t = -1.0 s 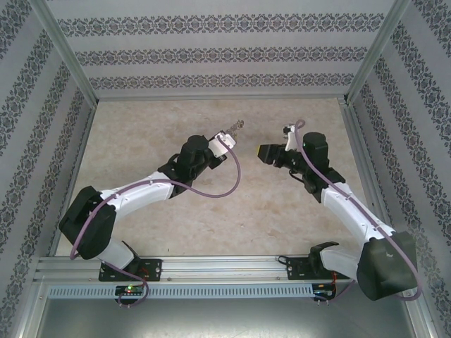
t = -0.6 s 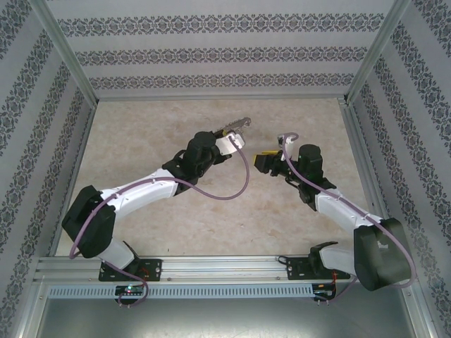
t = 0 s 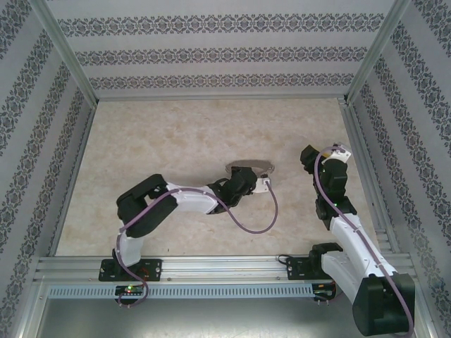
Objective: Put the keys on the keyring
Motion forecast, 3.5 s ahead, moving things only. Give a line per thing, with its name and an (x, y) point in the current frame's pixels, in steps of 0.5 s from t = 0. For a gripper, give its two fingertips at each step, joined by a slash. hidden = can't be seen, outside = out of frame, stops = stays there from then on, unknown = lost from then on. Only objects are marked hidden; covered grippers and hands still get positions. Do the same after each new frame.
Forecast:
metal keyring plate: (249, 170) (236, 159) (227, 152) stops
robot's left gripper: (248, 170)/(248, 170) (234, 161)/(234, 161) (228, 150)/(229, 158) (213, 129)/(227, 147) (197, 132)/(217, 149) (137, 140)/(165, 144) (132, 161)/(157, 162) (133, 158)/(157, 158)
robot's right gripper: (310, 146)/(322, 153) (308, 149)/(320, 156) (306, 149)/(318, 156) (306, 152)/(319, 159) (304, 153)/(320, 161) (305, 151)/(330, 159) (298, 154)/(323, 157) (294, 152)/(319, 153)

